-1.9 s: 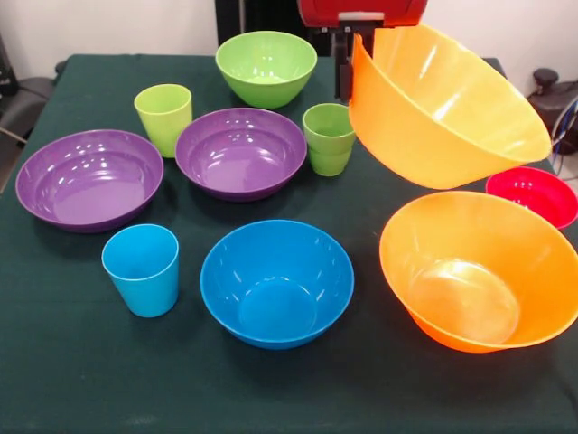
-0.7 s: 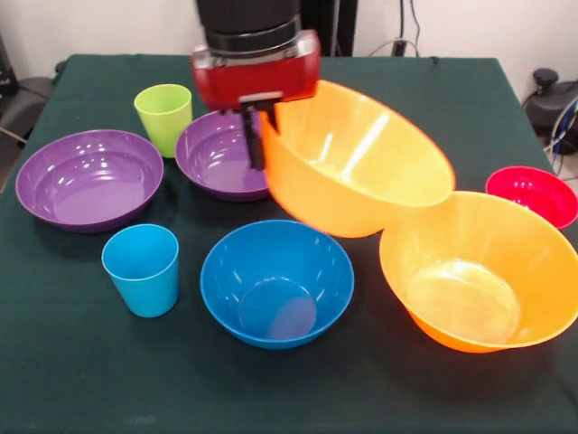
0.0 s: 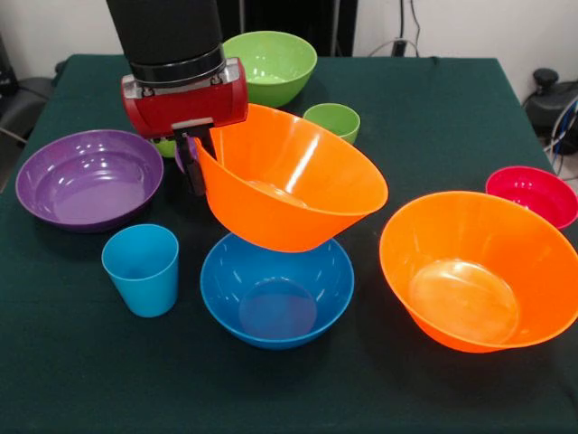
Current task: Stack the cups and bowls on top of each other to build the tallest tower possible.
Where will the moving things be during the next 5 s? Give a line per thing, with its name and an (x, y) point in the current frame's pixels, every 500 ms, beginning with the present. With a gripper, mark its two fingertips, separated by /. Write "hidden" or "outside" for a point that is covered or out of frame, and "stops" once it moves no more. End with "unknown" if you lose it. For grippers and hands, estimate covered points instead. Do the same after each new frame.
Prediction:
large orange bowl: (287, 178) (307, 181) (356, 179) (384, 207) (381, 237) (379, 249) (376, 243) (362, 218) (353, 210) (348, 213) (328, 216)
gripper: (213, 188)/(213, 188) (231, 193)/(231, 193) (273, 190)/(273, 190) (307, 218)/(307, 218) (292, 252)/(292, 252) (289, 268)/(289, 268) (291, 269)/(291, 269) (282, 230)/(282, 230) (277, 226)/(277, 226) (272, 229)/(272, 229) (254, 230)/(254, 230)

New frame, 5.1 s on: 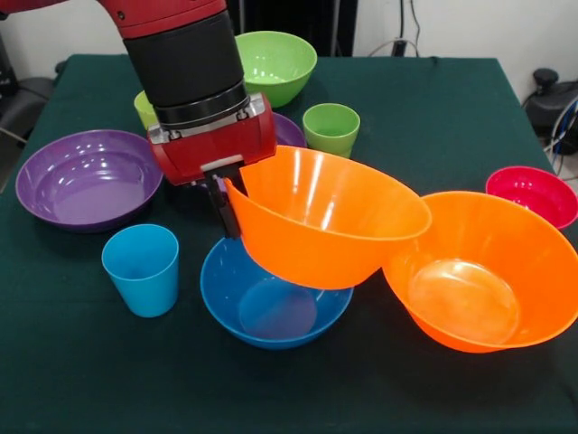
large orange bowl: (323, 217) (312, 217) (294, 224) (287, 245) (290, 246) (287, 247) (282, 250) stops
gripper: (247, 231)/(247, 231) (227, 230)/(227, 230) (221, 233)/(221, 233) (244, 231)/(204, 243) (246, 231)/(206, 243) (231, 191)/(189, 205) (201, 49)/(149, 63) outside outside/(454, 2) outside/(562, 31) (541, 93)/(501, 95)

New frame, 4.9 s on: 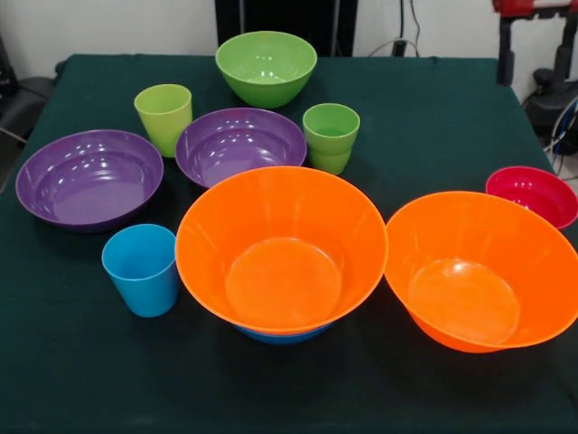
gripper: (556, 82)/(514, 85) (464, 140)/(427, 139) (425, 168)/(390, 166) (411, 193)/(376, 190) (406, 204)/(371, 202) (412, 206)/(378, 204) (426, 191)/(390, 191) (437, 168)/(399, 169) (451, 164)/(413, 168) (450, 191)/(414, 196) (450, 202)/(418, 211)

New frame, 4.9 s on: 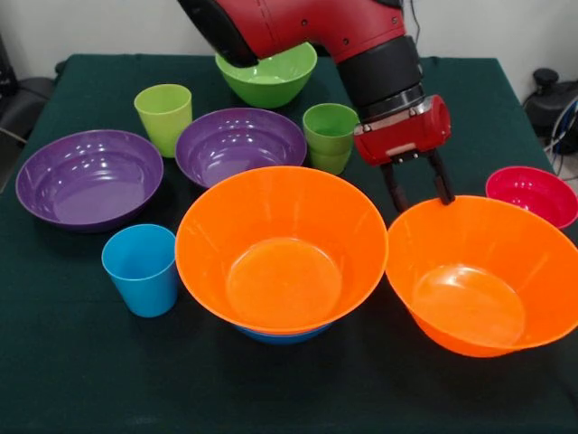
large orange bowl: (487, 275) (469, 256) (520, 226) (546, 225) (557, 225) (561, 206) (542, 183) (492, 154) (471, 131) (449, 112) (340, 104)
small red bowl: (532, 201) (532, 201) (546, 180) (555, 169) (558, 163) (558, 159) stops
gripper: (446, 202)/(413, 210) (477, 198)/(447, 209) (493, 198)/(480, 204) (497, 198)/(497, 198) (506, 195)/(506, 195) (505, 189)/(505, 189) (464, 154)/(464, 154) (405, 114)/(405, 114) (382, 85)/(382, 85) (375, 67)/(375, 67) (271, 53)/(271, 53)

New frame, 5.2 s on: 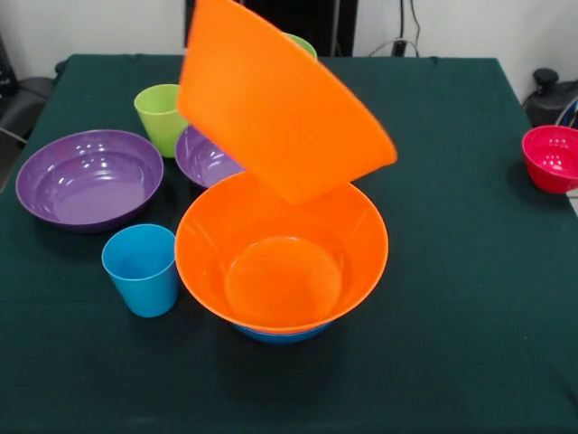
large orange bowl: (275, 104) (236, 128) (290, 163) (375, 175) (419, 157) (436, 142) (433, 137) (411, 147) (378, 153) (328, 163) (277, 180)
gripper: (210, 49)/(210, 49) (140, 72)/(140, 72) (212, 123)/(212, 123) (297, 138)/(297, 138) (330, 131)/(330, 131) (345, 124)/(345, 124) (342, 127)/(342, 127) (314, 141)/(314, 141) (297, 140)/(297, 140) (243, 156)/(243, 156) (175, 183)/(175, 183)

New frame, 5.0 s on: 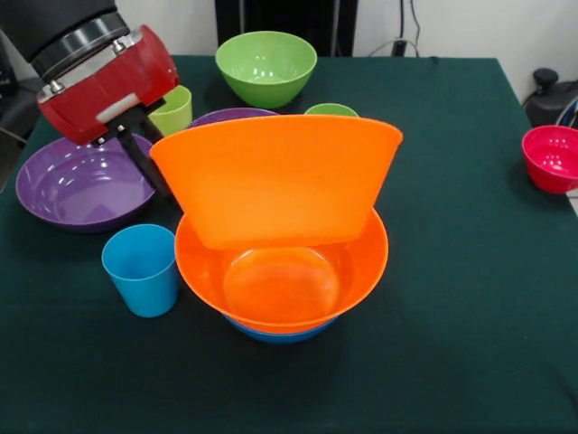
large orange bowl: (282, 250) (281, 250) (266, 235) (270, 210) (273, 210) (275, 210) (284, 209) (290, 208) (289, 209) (294, 209) (296, 209)
large orange bowl: (277, 180) (248, 225) (258, 211) (269, 185) (275, 187) (280, 189) (290, 191) (298, 192) (299, 195) (304, 196) (307, 198)
blue bowl: (279, 281) (279, 281) (268, 274) (268, 252) (267, 252) (266, 251) (272, 249) (277, 248) (276, 248) (279, 248) (281, 248)
gripper: (179, 182)/(179, 182) (158, 192)/(158, 192) (179, 177)/(179, 177) (192, 155)/(192, 155) (207, 136)/(173, 148) (209, 134)/(175, 145) (223, 135)/(190, 146) (232, 135)/(199, 147) (221, 142)/(221, 142) stops

